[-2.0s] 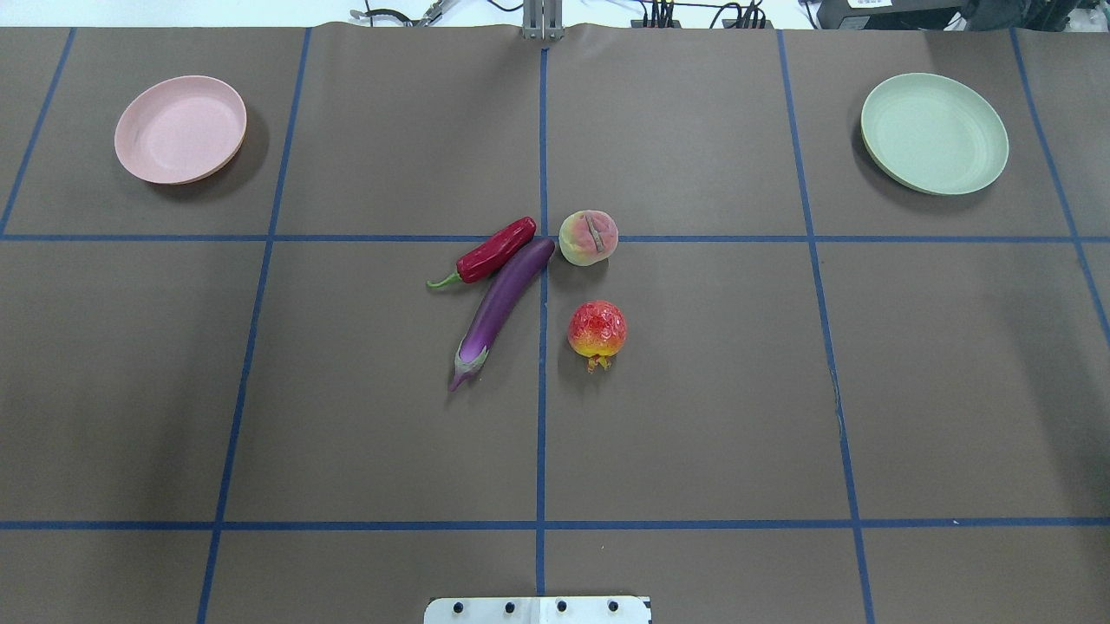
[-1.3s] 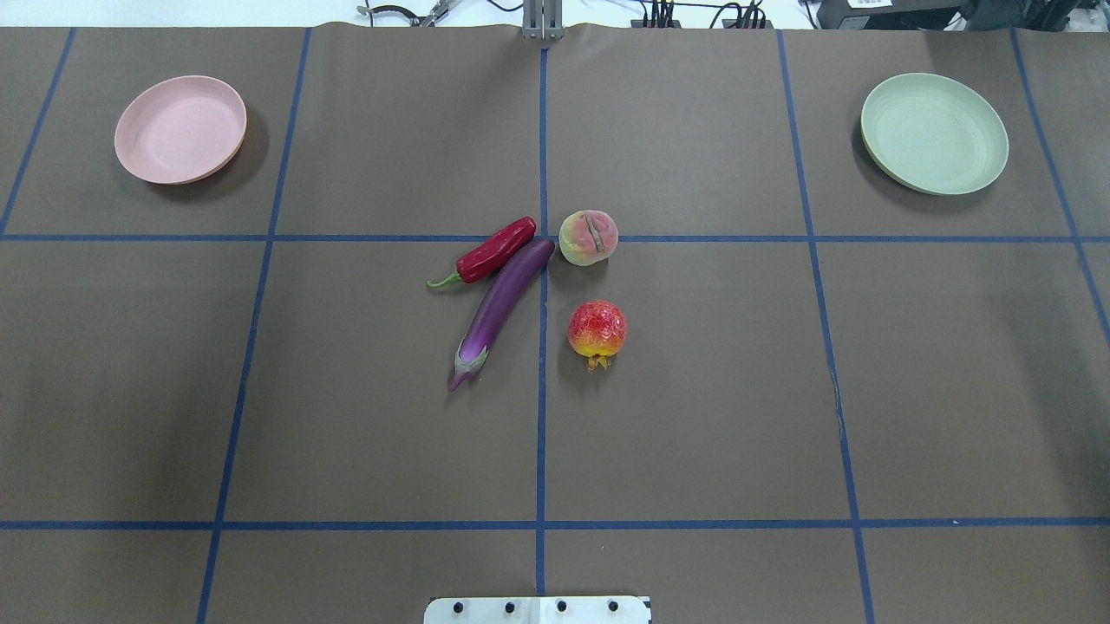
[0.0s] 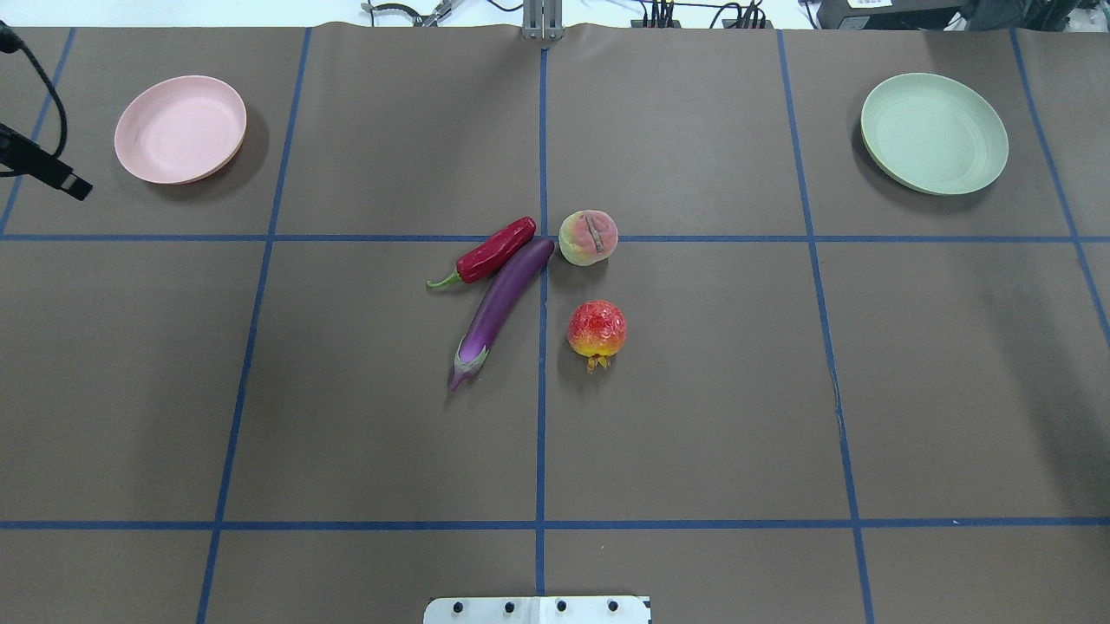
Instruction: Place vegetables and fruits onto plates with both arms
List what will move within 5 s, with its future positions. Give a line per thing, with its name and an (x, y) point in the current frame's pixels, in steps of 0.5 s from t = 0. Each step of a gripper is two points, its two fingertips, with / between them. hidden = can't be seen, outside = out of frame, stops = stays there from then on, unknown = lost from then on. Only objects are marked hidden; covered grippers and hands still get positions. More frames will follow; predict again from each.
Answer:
purple eggplant: (501, 309) (501, 309) (501, 309) (501, 309) (501, 309) (501, 309) (496, 311) (489, 314) (450, 281) (387, 221) (290, 145)
red chili pepper: (491, 253) (491, 253) (491, 253) (491, 253) (491, 253) (495, 254) (482, 250) (465, 245) stops
robot's left gripper: (32, 166)/(80, 192) (186, 207)/(242, 221) (353, 268)/(416, 270) (455, 297)/(516, 299) (460, 305)/(520, 308) (470, 321)/(523, 324) (475, 331)/(524, 335) (488, 332)/(511, 333) (446, 340)/(470, 340) (401, 274)/(427, 269) (289, 175)/(312, 167)
robot's right gripper: outside outside outside outside (1075, 195)/outside (1001, 180)/(1062, 194) (975, 174)/(1036, 188) (967, 168)/(1028, 184) (959, 159)/(1021, 174) (897, 136)/(960, 151) (757, 130)/(824, 145)

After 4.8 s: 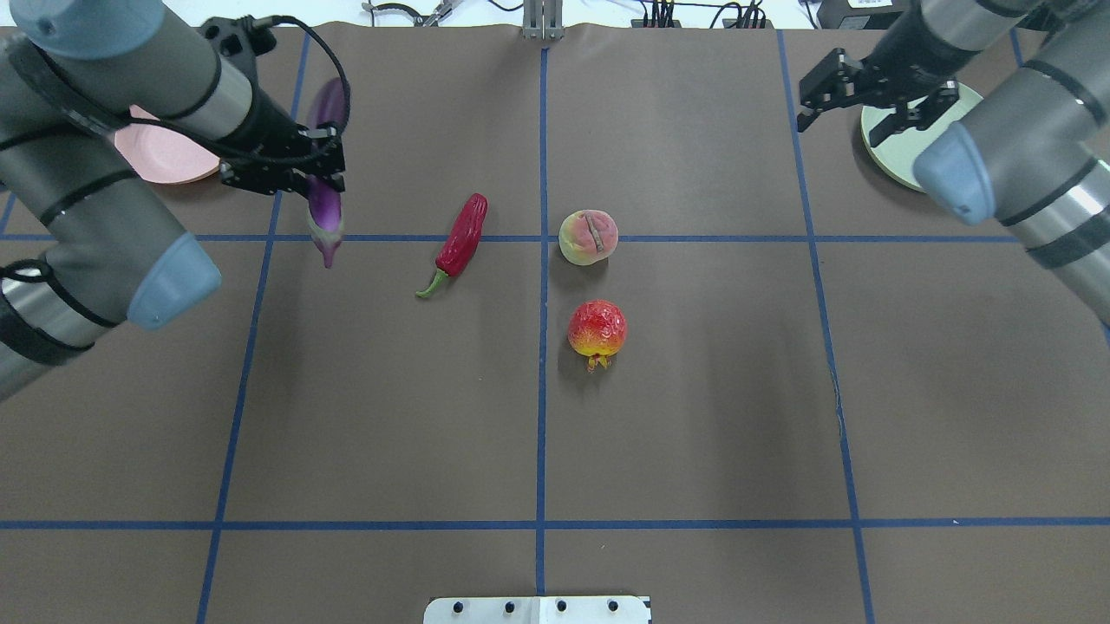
purple eggplant: (326, 168) (234, 112) (186, 86) (176, 82) (166, 78) (160, 77) (166, 83) (166, 104) stops
robot's left gripper: (327, 204)/(352, 196) (223, 138)/(247, 133) (175, 108)/(199, 105) (159, 94)/(183, 93) (151, 91)/(176, 91) (150, 97)/(174, 99) (152, 103)/(177, 107) (148, 100)/(178, 106) (126, 92)/(192, 103) stops
robot's right gripper: (807, 129)/(873, 143) (672, 141)/(738, 159) (599, 163)/(664, 179) (565, 186)/(628, 199) (559, 208)/(621, 220) (563, 217)/(623, 228) (562, 224)/(623, 234) (562, 232)/(622, 242) (560, 235)/(620, 245) (564, 229)/(623, 238) (565, 227)/(622, 236)

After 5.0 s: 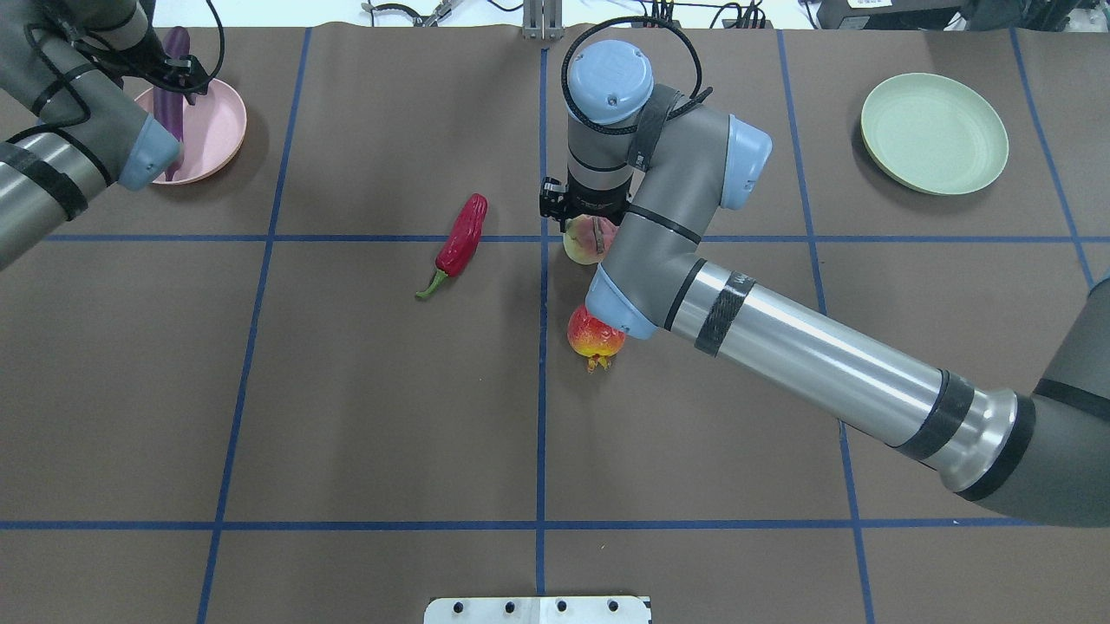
red chili pepper: (458, 243) (458, 243) (458, 243) (458, 243) (458, 243) (458, 243) (458, 243) (462, 244) (461, 230) (382, 137) (262, 47)
pink-green peach: (591, 236) (595, 224) (608, 179) (651, 134) (734, 95) (779, 82) (808, 75) (833, 69) (859, 71) (904, 91) (931, 122)
robot's left gripper: (126, 91)/(193, 102) (128, 88)/(195, 99) (172, 79)/(238, 86) (321, 130)/(382, 124) (422, 192)/(483, 189) (440, 215)/(499, 215) (444, 229)/(502, 230) (456, 238)/(494, 239) (453, 214)/(475, 213) (384, 132)/(407, 130) (262, 46)/(287, 47)
robot's right gripper: (565, 227)/(622, 236) (566, 226)/(617, 234) (567, 180)/(620, 191) (625, 119)/(679, 134) (711, 84)/(766, 94) (764, 71)/(818, 78) (793, 62)/(848, 68) (809, 62)/(865, 67) (843, 67)/(899, 68) (884, 89)/(939, 84) (907, 122)/(960, 114)

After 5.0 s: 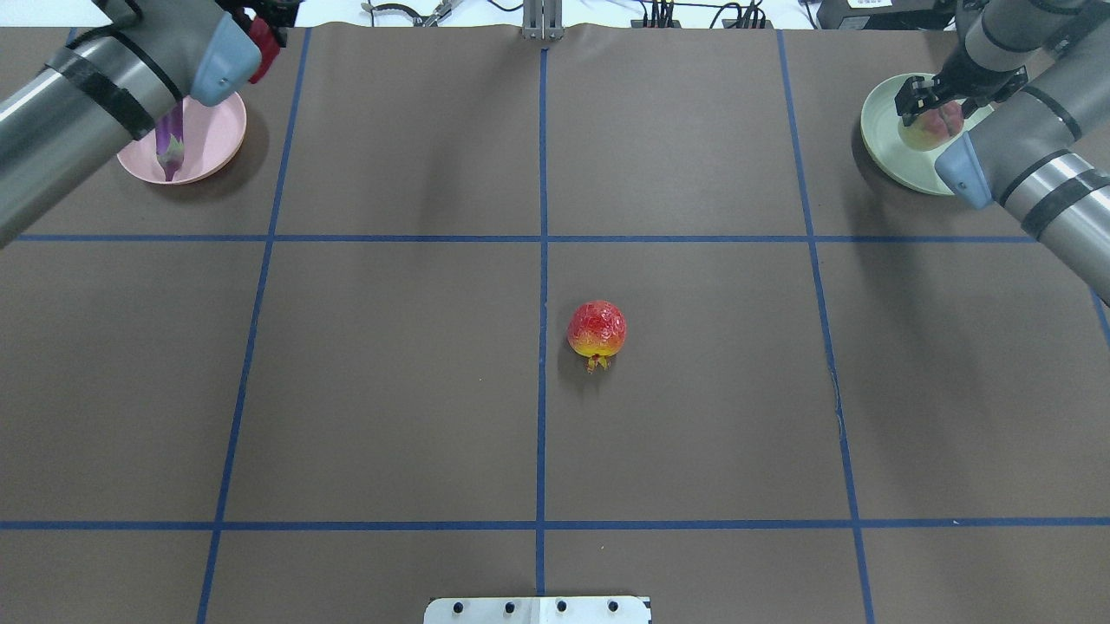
red chili pepper: (258, 45) (162, 19) (159, 31) (196, 79) (214, 105) (217, 116) stops
robot's left gripper: (260, 44)/(284, 45) (175, 15)/(200, 18) (154, 29)/(178, 33) (205, 83)/(227, 88) (198, 102)/(219, 108) (169, 71)/(222, 91) (173, 49)/(236, 72) (187, 48)/(250, 68) stops
robot's right gripper: (907, 122)/(960, 115) (893, 126)/(955, 118) (866, 100)/(930, 101) (812, 104)/(877, 115) (740, 127)/(806, 145) (676, 168)/(743, 187) (610, 232)/(677, 247) (569, 273)/(635, 285) (566, 298)/(630, 308) (566, 311)/(630, 320) (568, 318)/(629, 326)

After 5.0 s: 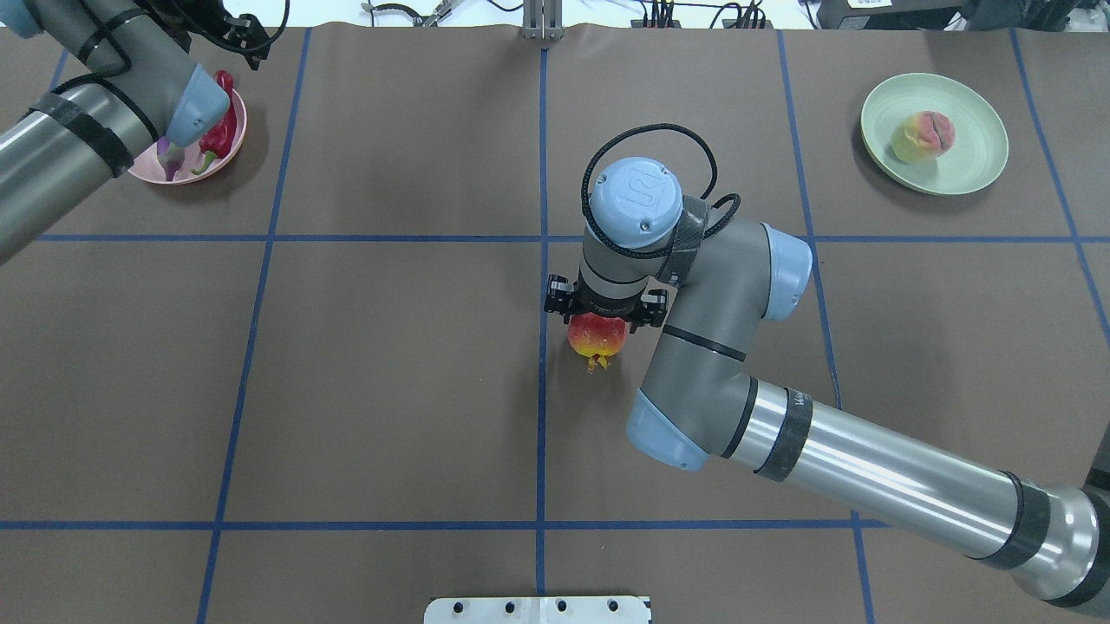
red-yellow pomegranate: (597, 331) (592, 331) (654, 257) (727, 175) (859, 104) (949, 68) (979, 71) (976, 87) (973, 103) (979, 112) (982, 114)
robot's left gripper: (193, 50)/(257, 68) (187, 66)/(250, 83) (133, 111)/(198, 129) (36, 127)/(103, 144) outside outside outside stops
robot's right gripper: (569, 318)/(628, 326) (570, 316)/(618, 324) (600, 256)/(651, 267) (704, 161)/(757, 168) (830, 92)/(883, 89) (943, 55)/(993, 47) (964, 70)/(1011, 60) (963, 85)/(1010, 72) (948, 105)/(993, 91) (952, 78)/(1015, 62) (1014, 58)/(1089, 45)

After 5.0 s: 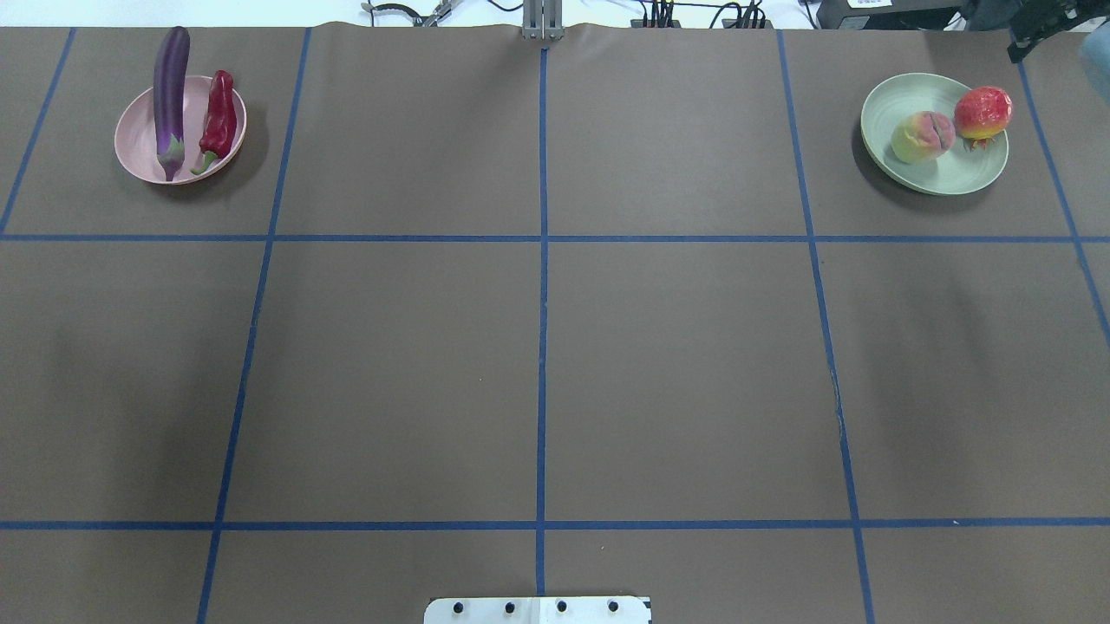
robot's right gripper: (1017, 59)/(1093, 46) outside outside outside outside outside outside outside outside outside outside

